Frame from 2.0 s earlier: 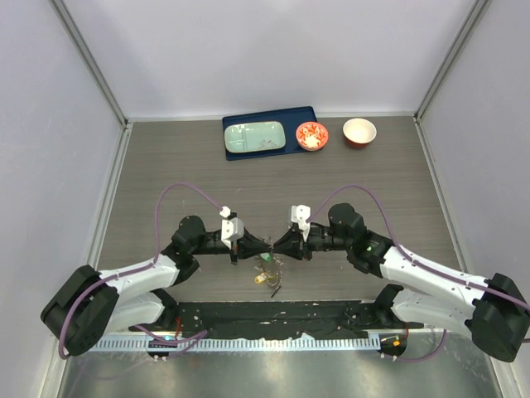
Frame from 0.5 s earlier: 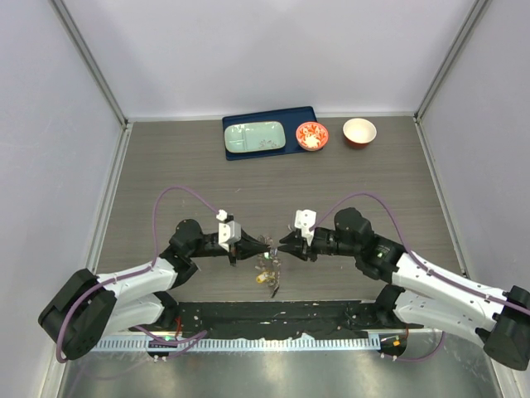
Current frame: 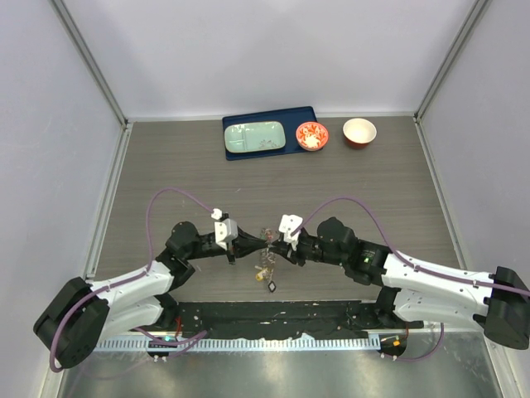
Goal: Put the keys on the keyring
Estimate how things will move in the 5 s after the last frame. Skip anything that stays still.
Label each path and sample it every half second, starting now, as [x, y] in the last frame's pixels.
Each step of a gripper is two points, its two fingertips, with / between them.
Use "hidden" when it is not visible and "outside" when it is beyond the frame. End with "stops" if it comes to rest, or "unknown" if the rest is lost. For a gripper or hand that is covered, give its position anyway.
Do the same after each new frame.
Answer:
robot's left gripper: [267, 244]/[267, 244] [266, 241]/[266, 241] [264, 238]/[264, 238] [261, 228]/[265, 237] [257, 223]/[263, 238] [266, 230]/[266, 241] [269, 236]/[268, 244] [268, 241]/[268, 241] [264, 230]/[264, 230] [259, 223]/[259, 223] [252, 217]/[257, 224]
robot's right gripper: [271, 248]/[273, 243] [270, 244]/[271, 243] [268, 244]/[268, 244] [271, 239]/[271, 239] [275, 237]/[275, 237] [275, 240]/[275, 240] [275, 241]/[275, 241] [274, 242]/[274, 242] [273, 238]/[273, 238] [263, 236]/[263, 236] [271, 237]/[271, 237]

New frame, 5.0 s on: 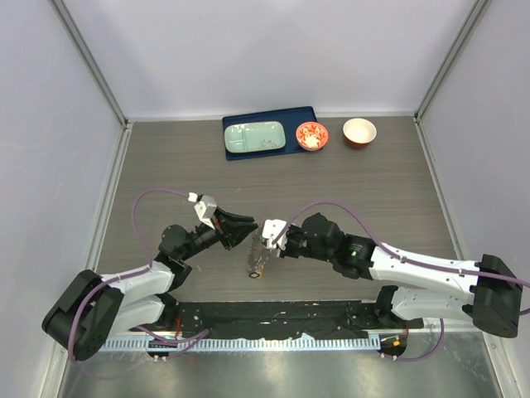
robot's left gripper: [253, 218]/[256, 223] [259, 215]/[264, 228] [272, 228]/[271, 241] [273, 236]/[271, 244] [275, 232]/[272, 243] [275, 237]/[275, 237] [267, 224]/[267, 224] [272, 225]/[271, 235] [279, 237]/[276, 246] [281, 239]/[279, 245] [281, 242]/[281, 242]
robot's right gripper: [269, 237]/[269, 237] [275, 239]/[275, 239] [276, 239]/[276, 239] [277, 239]/[277, 239] [277, 240]/[277, 240] [277, 240]/[277, 240] [281, 241]/[281, 241] stops

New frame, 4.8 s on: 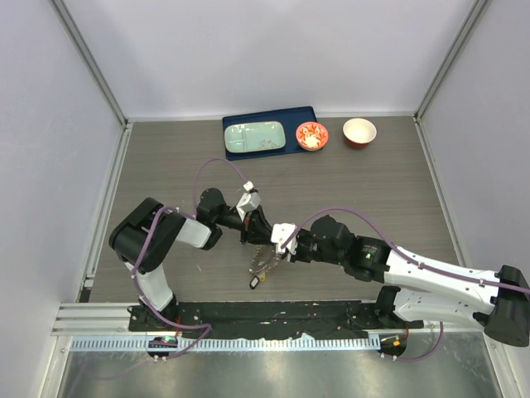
large metal keyring with tagged keys: [267, 255] [272, 255] [272, 253] [271, 253] [273, 252] [276, 255] [277, 258] [274, 253] [269, 241] [260, 222] [248, 206]
robot's left gripper: [281, 242]/[280, 243] [273, 232]/[273, 232] [270, 223]/[271, 231] [281, 229]/[279, 242] [281, 239]/[281, 239] [277, 235]/[277, 235] [274, 223]/[274, 226] [267, 220]/[271, 238] [264, 220]/[268, 240] [232, 196]/[252, 218] [196, 197]/[223, 199]
robot's right gripper: [281, 243]/[281, 243] [284, 240]/[284, 240] [282, 239]/[282, 239] [281, 240]/[281, 240] [281, 240]/[281, 240] [286, 240]/[286, 240] [281, 245]/[281, 245] [282, 234]/[282, 234] [275, 227]/[275, 227] [264, 198]/[264, 198] [254, 191]/[254, 191]

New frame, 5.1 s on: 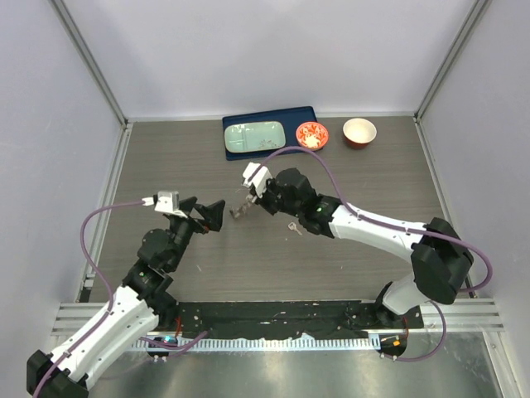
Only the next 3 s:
large metal keyring with tagged keys: [247, 204] [235, 224] [227, 226] stops
robot's left gripper: [196, 197]/[223, 200] [187, 199]/[214, 199] [168, 207]/[197, 205] [161, 210]/[189, 206] [171, 203]/[200, 196] [146, 196]/[174, 186] [133, 199]/[164, 195]
robot's right gripper: [254, 194]/[254, 194] [236, 238]/[236, 238] [212, 235]/[213, 235] [230, 227]/[239, 214] [304, 183]/[331, 178] [362, 180]/[394, 185] [372, 182]/[404, 189]

